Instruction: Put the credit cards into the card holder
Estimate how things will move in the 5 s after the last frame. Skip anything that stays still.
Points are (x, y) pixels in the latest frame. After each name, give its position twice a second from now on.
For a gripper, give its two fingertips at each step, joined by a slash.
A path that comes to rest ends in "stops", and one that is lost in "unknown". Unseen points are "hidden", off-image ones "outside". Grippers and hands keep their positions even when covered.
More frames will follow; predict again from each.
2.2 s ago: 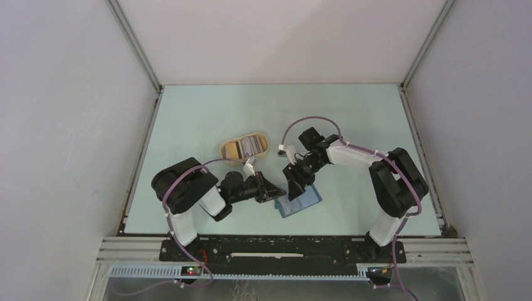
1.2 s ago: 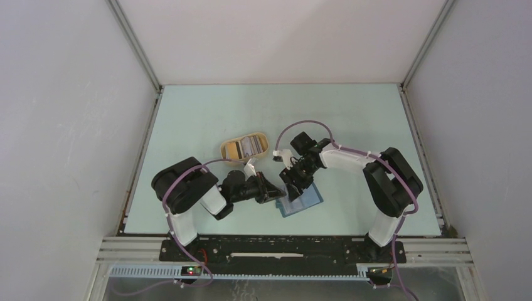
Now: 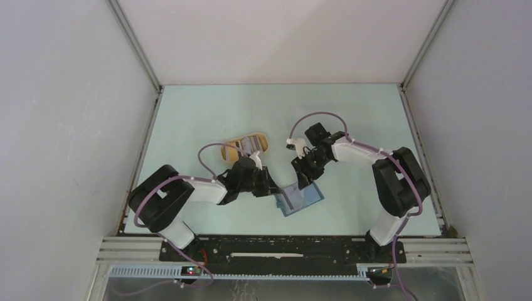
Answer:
robot's left gripper: (279, 192)/(281, 191) (276, 189)/(278, 189) (300, 188)/(302, 188) (312, 187)/(315, 187) (294, 168)/(300, 171) (244, 155)/(266, 161) (234, 159)/(257, 164) (234, 162)/(256, 166) (234, 163)/(256, 166) (235, 160)/(257, 163) (238, 156)/(258, 157)
robot's right gripper: (300, 188)/(306, 183) (305, 184)/(311, 179) (312, 177)/(320, 171) (315, 169)/(320, 161) (317, 169)/(320, 158) (312, 179)/(313, 167) stops

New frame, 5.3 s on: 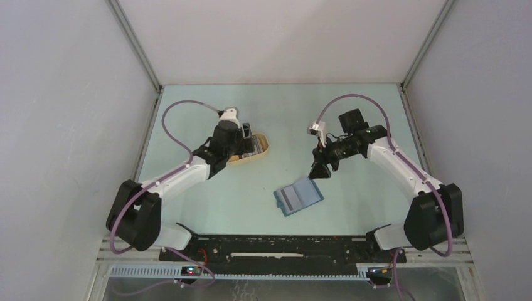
robot's left gripper: (237, 143)/(253, 141) (221, 152)/(240, 149) (213, 161)/(232, 157) stops
robot's right gripper: (309, 177)/(312, 167) (262, 144)/(267, 138) (249, 138)/(258, 136) (251, 142)/(261, 140) (250, 142)/(262, 141) (246, 146)/(258, 146) (250, 144)/(259, 145) (253, 143)/(261, 145) (257, 142)/(261, 143) (261, 142)/(261, 142) (264, 134)/(264, 134)

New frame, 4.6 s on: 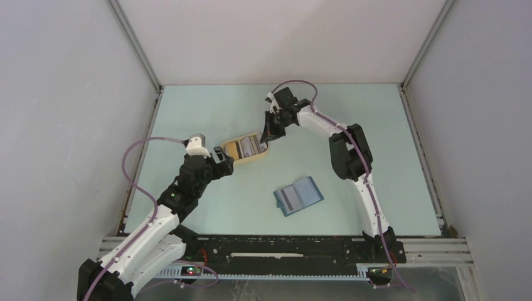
white patterned credit card: (262, 143) (266, 139) (283, 143) (297, 159) (303, 177) (305, 185) (306, 187) (307, 189) stops
robot's left gripper: (212, 162)/(231, 158) (214, 161)/(233, 158) (229, 161)/(245, 162) (241, 163)/(253, 164) (255, 171)/(263, 173) (284, 188)/(285, 188) (289, 190)/(289, 190) (287, 194)/(287, 194) stops
robot's right gripper: (262, 141)/(262, 141) (266, 133)/(266, 133) (279, 140)/(279, 140) (301, 160)/(301, 160) (303, 175)/(303, 175) (307, 182)/(307, 182) (309, 186)/(309, 186) (309, 186)/(309, 186) (308, 190)/(308, 190) stops

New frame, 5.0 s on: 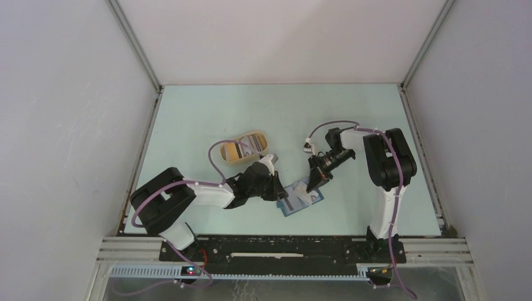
white patterned credit card: (306, 193) (305, 193) (298, 190) (297, 192) (296, 193) (294, 194) (293, 195) (291, 196) (288, 198) stops
robot's left gripper: (287, 195)/(287, 195) (287, 195)/(287, 195) (287, 195)/(288, 195) (285, 191)/(289, 191) (277, 200)/(280, 200) (279, 199)/(280, 199) (278, 198)/(280, 198) (276, 197)/(278, 197) stops
robot's right gripper: (307, 191)/(307, 191) (306, 191)/(306, 191) (301, 188)/(301, 188) (298, 190)/(298, 190) (297, 190)/(297, 190) (296, 191)/(296, 191) (292, 193)/(294, 193) (289, 196)/(293, 194) (288, 201)/(293, 197) (289, 202)/(295, 197) (296, 196)/(297, 195)

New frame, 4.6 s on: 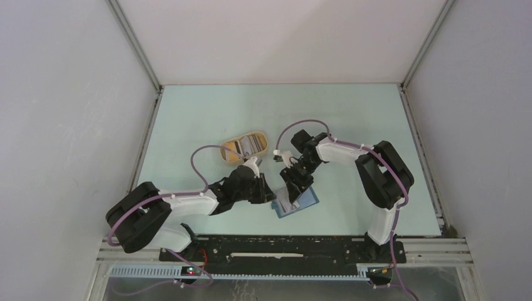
robot's left gripper: (273, 196)/(275, 196) (271, 200)/(272, 200) (273, 201)/(274, 201) (271, 200)/(272, 200) (244, 170)/(256, 172) (224, 150)/(243, 149) (235, 136)/(252, 134) (209, 131)/(234, 133) (203, 140)/(228, 143) (197, 142)/(223, 146) (197, 142)/(222, 146)
robot's right gripper: (291, 201)/(296, 197) (297, 196)/(297, 196) (294, 200)/(294, 200) (296, 194)/(296, 194) (316, 160)/(325, 142) (303, 176)/(306, 156) (299, 169)/(305, 152) (266, 139)/(272, 128) (254, 127)/(262, 118) (248, 130)/(258, 126) (246, 134)/(259, 132)

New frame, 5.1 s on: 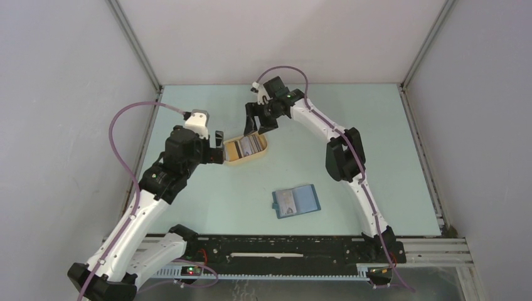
robot's right gripper: (245, 135)/(259, 133) (245, 139)/(260, 137) (243, 144)/(260, 142) (242, 147)/(256, 146) (246, 146)/(256, 146) (249, 145)/(257, 146) (252, 143)/(258, 144) (255, 144)/(257, 144) (257, 143)/(259, 143) stops

